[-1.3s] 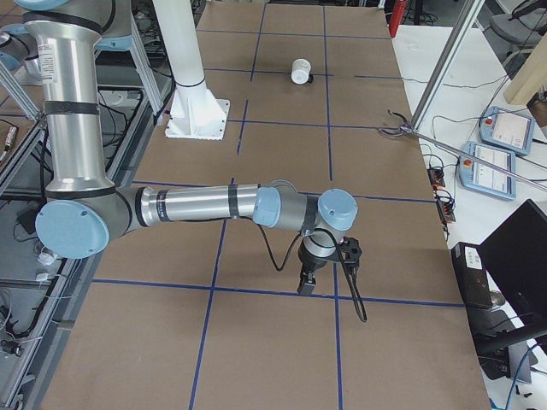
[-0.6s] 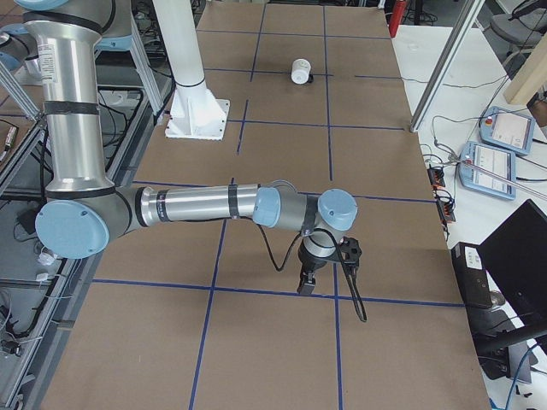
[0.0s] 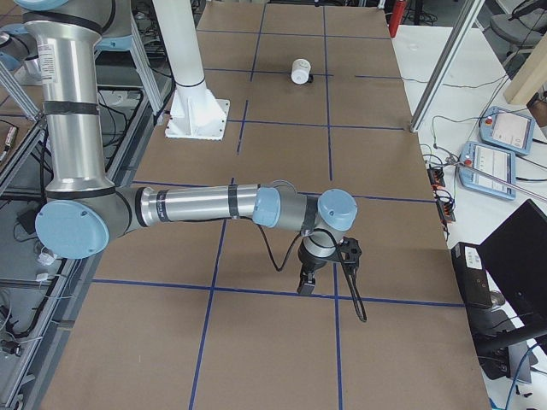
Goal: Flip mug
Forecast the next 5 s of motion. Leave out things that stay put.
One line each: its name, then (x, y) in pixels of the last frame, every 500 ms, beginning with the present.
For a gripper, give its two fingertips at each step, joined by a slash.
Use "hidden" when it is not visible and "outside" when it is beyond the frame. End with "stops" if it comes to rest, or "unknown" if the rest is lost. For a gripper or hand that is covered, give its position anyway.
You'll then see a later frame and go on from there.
robot's left gripper: (317, 5)/(313, 10) (316, 26)/(314, 28) (313, 39)/(313, 38) (309, 52)/(310, 48) (304, 60)/(307, 54) (301, 67)/(304, 60) (301, 69)/(304, 62) (302, 69)/(302, 68) (295, 68)/(295, 68) (300, 71)/(301, 70) (312, 75)/(312, 74)

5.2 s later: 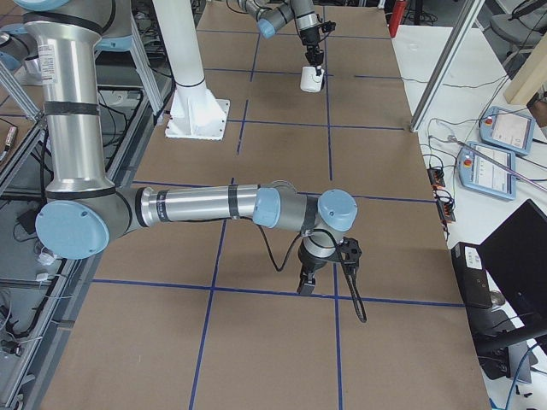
white mug with black handle: (312, 79) (307, 90) (303, 100) (298, 111) (296, 113) stops
robot's left gripper: (316, 78)/(316, 78) (310, 93)/(310, 94) (306, 106)/(306, 107) (301, 114)/(301, 115) (299, 116)/(299, 117) (297, 117)/(297, 119) (294, 112)/(297, 123) (294, 107)/(297, 121) (303, 89)/(304, 102) (314, 68)/(314, 80) (330, 47)/(327, 58)

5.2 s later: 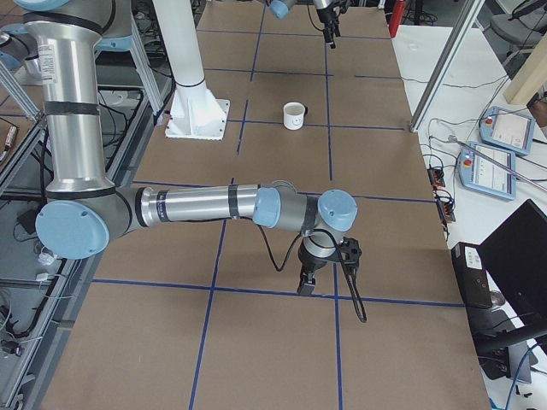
robot's left gripper: (335, 40)/(330, 51) (333, 28)/(327, 36) (330, 13)/(326, 21) outside/(320, 5) outside outside/(304, 1) stops

